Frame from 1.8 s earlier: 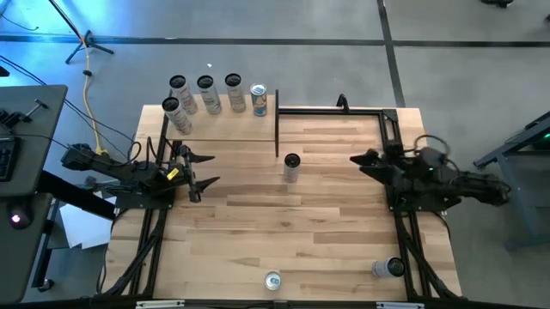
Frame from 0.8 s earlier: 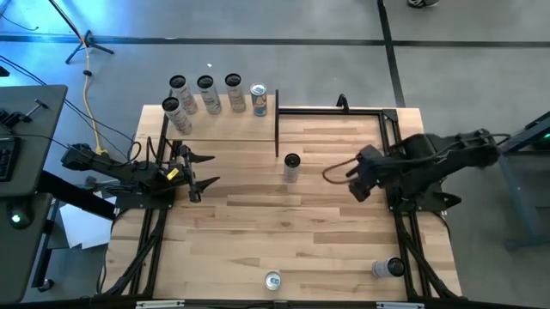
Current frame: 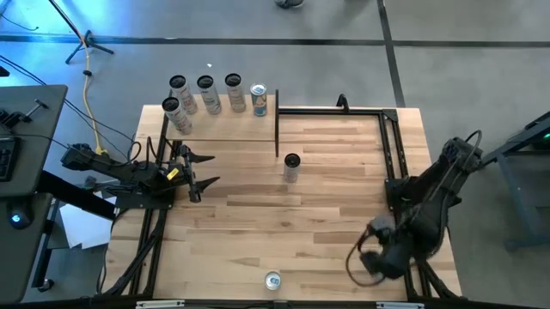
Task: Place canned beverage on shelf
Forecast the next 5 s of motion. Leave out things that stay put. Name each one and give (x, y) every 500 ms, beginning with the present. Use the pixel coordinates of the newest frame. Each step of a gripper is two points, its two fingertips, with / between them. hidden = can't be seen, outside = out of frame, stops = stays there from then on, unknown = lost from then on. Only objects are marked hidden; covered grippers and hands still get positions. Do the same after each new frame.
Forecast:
white can with black lid: hidden (388, 268) hidden hidden hidden hidden hidden hidden (315, 219) (296, 203) (282, 194)
robot's right gripper: (372, 263)/(393, 250) (378, 285)/(397, 270) (386, 277)/(406, 262) (386, 273)/(409, 263) (384, 270)/(409, 263) (384, 271)/(409, 264) (379, 269)/(395, 265) (357, 254)/(372, 248) (321, 220)/(334, 215) (299, 197)/(313, 192) (276, 191)/(289, 185)

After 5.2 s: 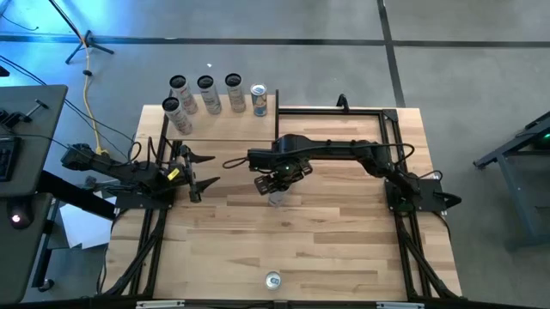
robot's right gripper: (275, 189)/(288, 183) (278, 184)/(291, 178) (278, 191)/(292, 183) (277, 194)/(291, 187) (274, 200)/(294, 188) (277, 228)/(295, 213) (273, 279)/(284, 255) (273, 288)/(275, 261) (279, 295)/(273, 268) (276, 292)/(270, 265) (273, 286)/(269, 266)

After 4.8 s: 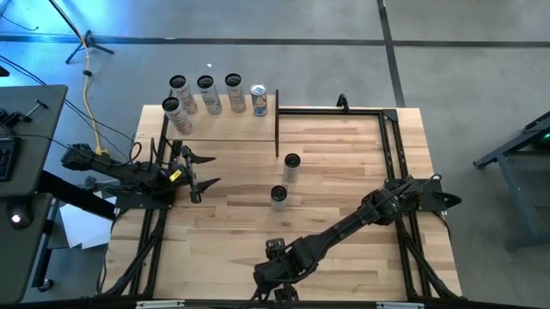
robot's right gripper: (276, 289)/(271, 264) (270, 285)/(268, 270) (268, 268)/(265, 253) (257, 225)/(256, 211) (258, 203)/(256, 190) (257, 185)/(256, 172) (257, 180)/(258, 167) (254, 179)/(255, 167) (249, 177)/(252, 165) stops

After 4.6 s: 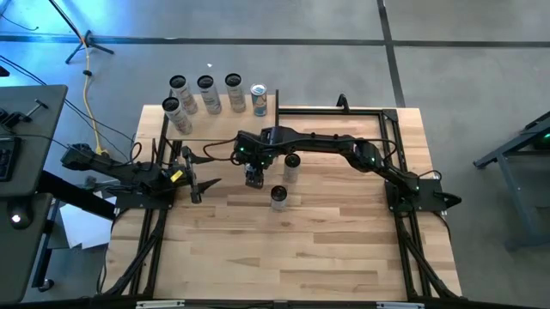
robot's left gripper: (216, 160)/(220, 178) (216, 160)/(220, 178) (216, 160)/(220, 178) (217, 160)/(220, 178) (217, 160)/(220, 178) (217, 160)/(220, 178) (217, 160)/(220, 178) (217, 160)/(220, 178) (216, 160)/(220, 178) (219, 160)/(222, 177) (249, 174)/(253, 192)
robot's right gripper: (250, 178)/(253, 166) (249, 181)/(253, 166) (257, 184)/(261, 168) (271, 189)/(274, 170) (318, 181)/(320, 165) (332, 181)/(334, 165) stops

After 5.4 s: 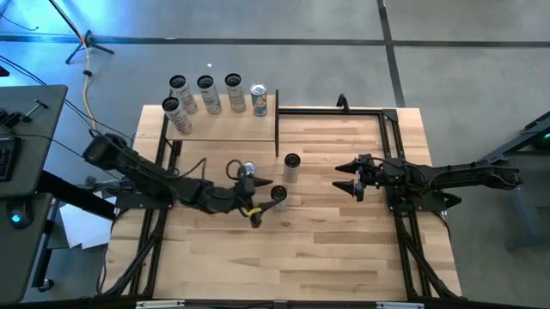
robot's left gripper: (273, 181)/(279, 199) (278, 184)/(285, 202) (277, 192)/(279, 208) (279, 195)/(275, 214) (277, 183)/(277, 200) (279, 185)/(278, 202) (282, 190)/(281, 206) (285, 187)/(283, 204) stops

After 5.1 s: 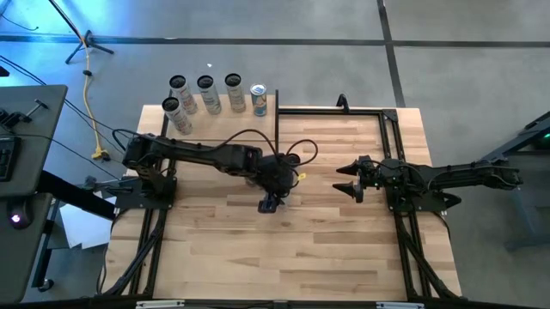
white can with black lid: (278, 197) (284, 194) (284, 194) (284, 193) (284, 193) (283, 192) (276, 201) (268, 215) (260, 228) (259, 228) (261, 225)
robot's left gripper: (287, 183)/(285, 201) (287, 180)/(285, 200) (289, 180)/(286, 200) (290, 175)/(286, 195) (291, 177)/(288, 196) (288, 181)/(285, 196) (282, 194)/(277, 205) (276, 207)/(266, 215) (267, 225)/(254, 231) (268, 223)/(255, 228) (270, 219)/(258, 225)

